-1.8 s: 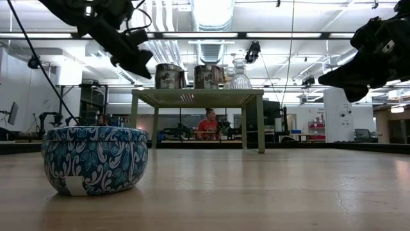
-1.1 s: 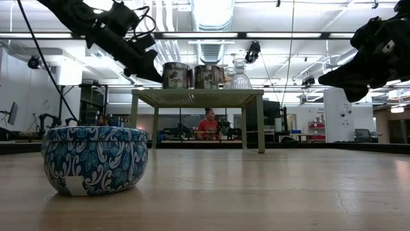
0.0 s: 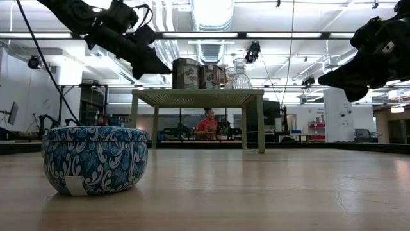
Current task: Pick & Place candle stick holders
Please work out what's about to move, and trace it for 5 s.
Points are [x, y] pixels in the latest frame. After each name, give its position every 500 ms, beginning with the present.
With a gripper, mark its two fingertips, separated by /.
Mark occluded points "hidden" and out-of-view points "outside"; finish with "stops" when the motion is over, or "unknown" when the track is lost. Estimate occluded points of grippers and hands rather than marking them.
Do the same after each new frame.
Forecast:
patterned metal mug: [186, 74] [190, 73] [190, 73] [190, 73] [190, 73] [192, 72] [196, 72] stops
robot's left gripper: [169, 66]/[169, 66] [173, 61]/[173, 61] [168, 62]/[168, 62] [168, 73]/[168, 73] [171, 68]/[171, 68] [175, 62]/[175, 62] [178, 61]/[178, 61] [180, 58]/[180, 58] [167, 47]/[168, 47] [125, 82]/[131, 72] [119, 105]/[127, 91]
robot's right gripper: [318, 82]/[318, 82] [317, 82]/[317, 82] [317, 82]/[317, 82] [317, 81]/[317, 81] [317, 81]/[317, 81] [316, 81]/[316, 81] [316, 80]/[316, 80] [316, 80]/[316, 80] [317, 82]/[317, 82] [318, 77]/[317, 77] [340, 54]/[340, 54]

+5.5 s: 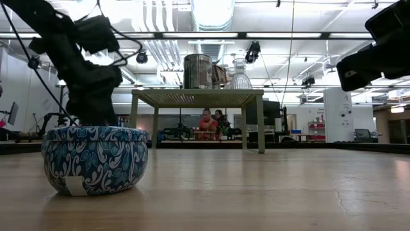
brown wooden candle holder: hidden hidden hidden [114, 114] [133, 104] [152, 94] [164, 89] stops
robot's left gripper: [112, 124]/[121, 115] [110, 141]/[119, 136] [110, 142]/[117, 136] [118, 112]/[124, 93] [146, 55]/[154, 41] [160, 76]/[172, 69] [162, 96]/[173, 92] [161, 95]/[175, 89] [148, 77]/[159, 69] [127, 63]/[126, 46] [106, 73]/[89, 52]
robot's right gripper: [344, 62]/[344, 62] [342, 63]/[342, 63] [342, 63]/[342, 63] [342, 64]/[342, 64] [342, 64]/[342, 64] [342, 64]/[342, 64] [342, 65]/[342, 65] [342, 65]/[342, 65] [339, 66]/[339, 66] [336, 71]/[336, 71] [336, 72]/[336, 72]

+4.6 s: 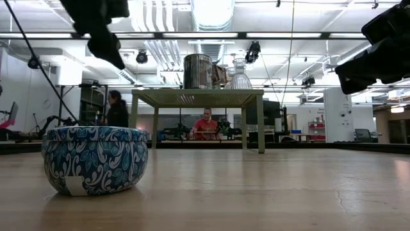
gray candle holder: [69, 148] [69, 148] [69, 148] [69, 148] [76, 133] [86, 114] [124, 82] [155, 71] [162, 86] stops
robot's left gripper: [126, 61]/[118, 41] [102, 81]/[84, 60] [90, 119]/[70, 108] [87, 141]/[68, 136] [88, 138]/[74, 132] [97, 116]/[83, 107] [142, 59]/[139, 52] [156, 71]/[162, 65] [163, 85]/[169, 81] [161, 82]/[170, 79] [157, 58]/[161, 47]

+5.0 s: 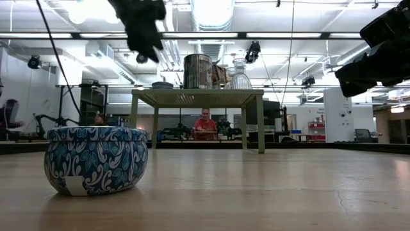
blue floral candle holder: [96, 160] [96, 160] [96, 160] [100, 160] [99, 156] [119, 90] [146, 73] [154, 76] [157, 79] [161, 81] [161, 81]
robot's left gripper: [157, 58]/[161, 47] [166, 13]/outside [158, 67]/[129, 28] [140, 131]/[86, 106] [140, 129]/[102, 110] [139, 73]/[122, 52] [154, 67]/[160, 57] [160, 75]/[170, 69] [163, 79]/[174, 72] [160, 57]/[171, 49] [156, 35]/[157, 34]

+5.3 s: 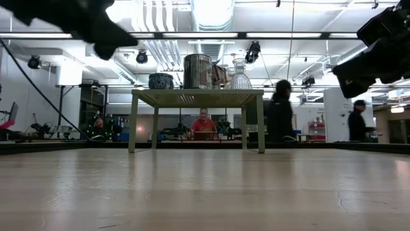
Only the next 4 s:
robot's left gripper: [137, 32]/[137, 32] [103, 44]/[103, 44] [93, 63]/[93, 63] [94, 66]/[93, 65] stops
robot's right gripper: [334, 72]/[334, 72] [332, 56]/[332, 56] [329, 53]/[329, 53] [327, 72]/[327, 72] [327, 80]/[327, 80] stops

